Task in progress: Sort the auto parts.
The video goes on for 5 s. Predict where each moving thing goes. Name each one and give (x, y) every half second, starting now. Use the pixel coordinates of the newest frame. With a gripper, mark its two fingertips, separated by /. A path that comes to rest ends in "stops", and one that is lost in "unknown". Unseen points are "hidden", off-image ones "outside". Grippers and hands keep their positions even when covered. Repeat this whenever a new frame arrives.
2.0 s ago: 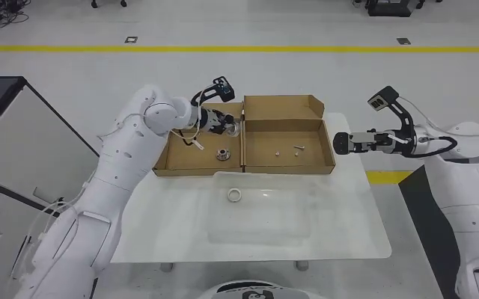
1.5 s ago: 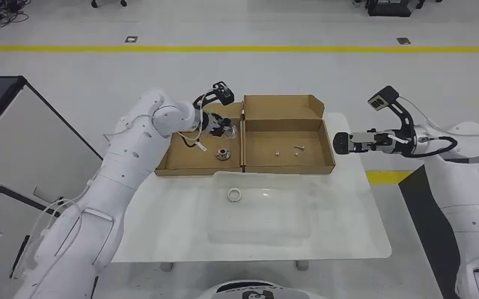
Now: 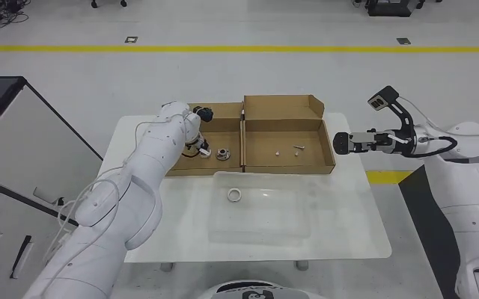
silver metal ring: (234, 195) (234, 195) (234, 195) (234, 195) hidden hidden hidden hidden hidden (237, 201) (241, 214)
robot's left gripper: (189, 143)/(208, 152) (185, 122)/(214, 139) (209, 114)/(232, 141) (216, 140)/(234, 179) (222, 148)/(238, 188) (240, 165)/(250, 209) (236, 187)/(237, 202) (235, 189)/(236, 202) (234, 188)/(236, 197) (237, 188)/(238, 206) (240, 190)/(241, 211)

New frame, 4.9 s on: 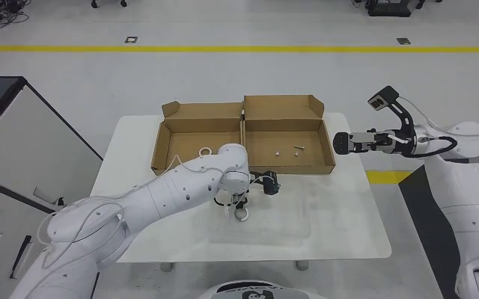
silver metal ring: (241, 214) (242, 215) (243, 213) (244, 212) (248, 204) (250, 193) (248, 177) (246, 162) (235, 149) (221, 137) (207, 126)
robot's left gripper: (240, 190)/(240, 211) (241, 194)/(242, 214) (241, 198)/(241, 217) (244, 205)/(244, 206) (250, 193)/(250, 193) (266, 181)/(266, 181) (276, 156)/(276, 157) (263, 148)/(263, 149) (224, 144)/(224, 145) (182, 111)/(181, 112) (212, 108)/(212, 109)

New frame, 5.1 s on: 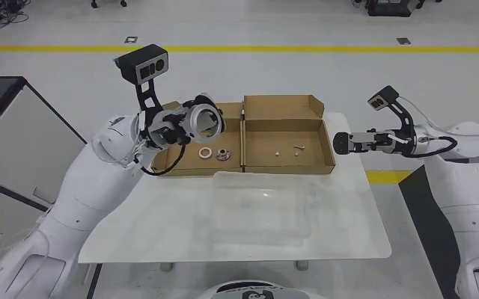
silver metal ring: (204, 123) (194, 123) (193, 123) (172, 118) (142, 106) (175, 101) (209, 96) (227, 113) (241, 128) (236, 132) (212, 132)
robot's left gripper: (220, 115)/(220, 115) (201, 116)/(200, 116) (222, 116)/(221, 116) (197, 114)/(196, 114) (157, 95)/(156, 96) (157, 95)/(156, 96) (223, 89)/(223, 89) (245, 110)/(245, 110) (238, 127)/(239, 127) (231, 131)/(231, 131) (207, 131)/(207, 131)

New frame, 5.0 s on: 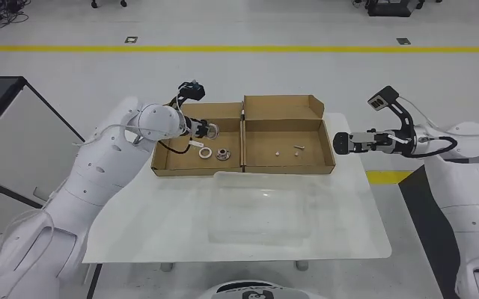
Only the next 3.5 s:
silver metal ring: (212, 132) (209, 136) (198, 141) (188, 145) (186, 151) (183, 154) stops
robot's left gripper: (207, 131)/(207, 131) (205, 136)/(205, 136) (193, 139)/(194, 139) (183, 147)/(183, 147) (181, 152)/(181, 152) (166, 150)/(197, 149) (181, 129)/(213, 128) (195, 119)/(221, 125)

